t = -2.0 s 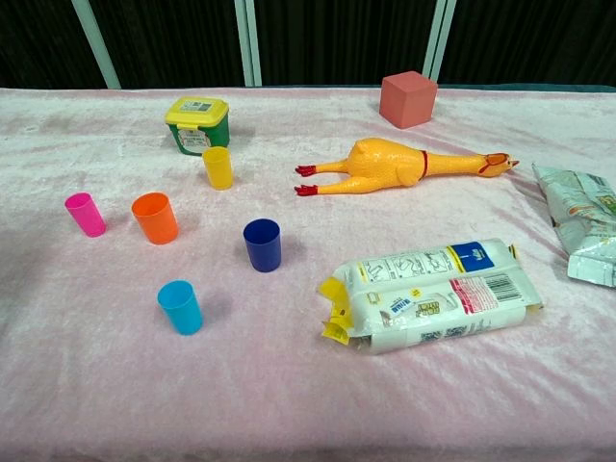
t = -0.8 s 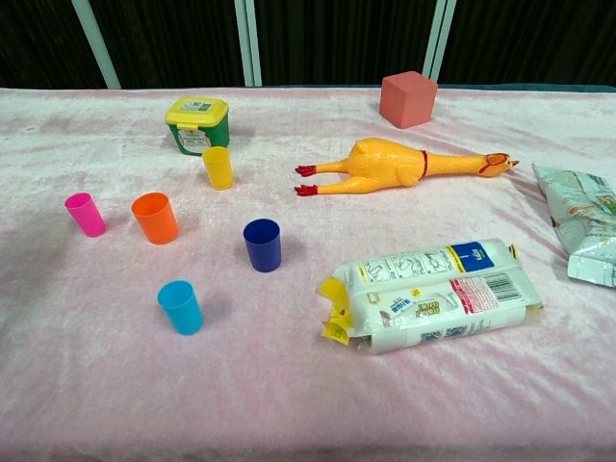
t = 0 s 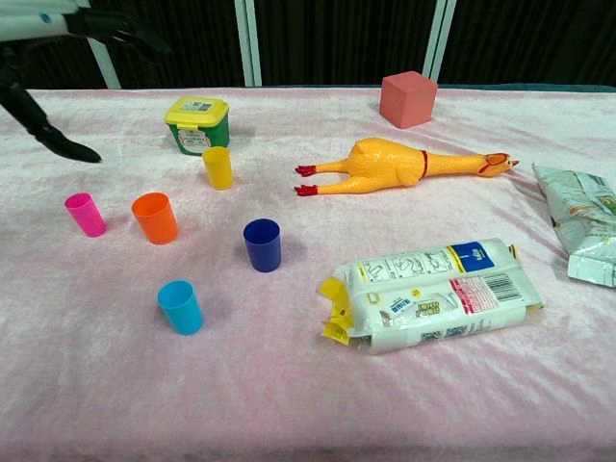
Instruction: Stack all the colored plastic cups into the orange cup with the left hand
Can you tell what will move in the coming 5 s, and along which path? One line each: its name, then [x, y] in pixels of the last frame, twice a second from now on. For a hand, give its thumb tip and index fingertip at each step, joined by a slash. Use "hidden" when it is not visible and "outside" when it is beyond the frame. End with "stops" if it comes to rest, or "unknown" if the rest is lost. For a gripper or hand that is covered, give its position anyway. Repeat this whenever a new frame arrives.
dark blue plastic cup: [263, 244] [263, 244] [263, 244] [262, 242] [256, 230] [187, 178] [142, 181] [143, 194] [155, 215] stops
left robot hand: [98, 159]/[156, 61] [197, 228]/[255, 151] [233, 249]/[274, 193] [248, 254]/[274, 215] [247, 237]/[265, 208] [177, 185]/[191, 155] [132, 187]/[145, 160] [134, 200]/[146, 174] [127, 192]/[161, 138] [168, 151]/[194, 105] [192, 165]/[211, 127]

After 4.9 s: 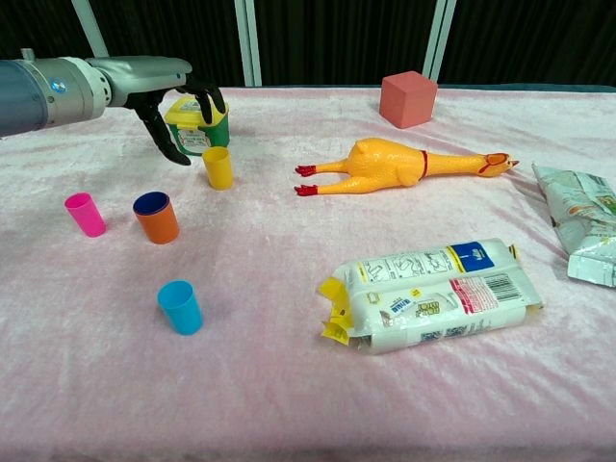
yellow plastic cup: [218, 167] [218, 167] [218, 168] [206, 152] [158, 123] [133, 141] [135, 173] [151, 202] [156, 212] [156, 212] hidden
left robot hand: [189, 163]/[209, 122] [207, 174]/[218, 145] [212, 170]/[215, 148] [202, 152]/[202, 131] [150, 123]/[153, 99] [121, 141]/[127, 116] [123, 174]/[130, 150] [124, 209]/[150, 171] [125, 224]/[167, 172] [132, 265]/[189, 205] [141, 307]/[195, 253]

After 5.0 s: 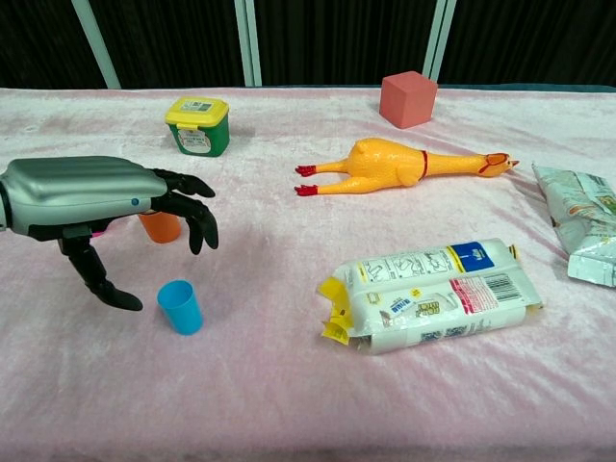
light blue plastic cup: [180, 307] [180, 307] [180, 302] [166, 212] [150, 189] [142, 187] [157, 210] stops
pink plastic cup: [86, 215] hidden hidden [86, 215] [86, 215] [86, 215] [86, 215] [86, 215] [85, 215] [80, 209] [99, 150]
left robot hand: [141, 307]/[195, 253] [153, 318]/[187, 279] [167, 309]/[184, 281] [153, 218]/[167, 188] [139, 194]/[147, 167] [132, 192]/[139, 167] [112, 219]/[152, 161] [68, 231]/[91, 193] [70, 227]/[81, 196] [69, 215]/[73, 192] [88, 159]/[90, 131]

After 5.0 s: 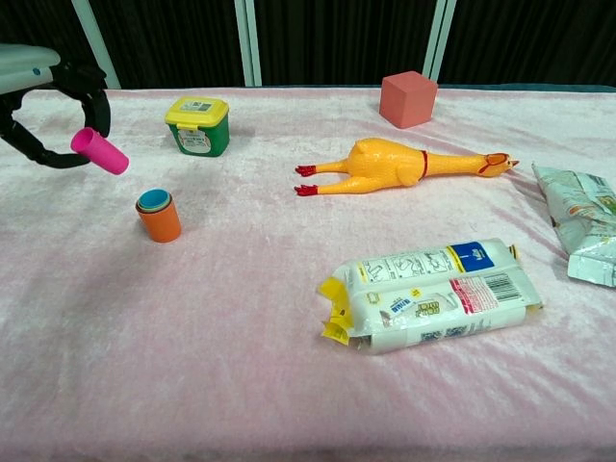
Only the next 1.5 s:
pink plastic cup: [99, 150] [133, 167] [151, 196] [157, 208]
left robot hand: [88, 159]/[90, 131] [121, 174]/[126, 148] [118, 203]/[149, 154] [82, 188]/[128, 108]

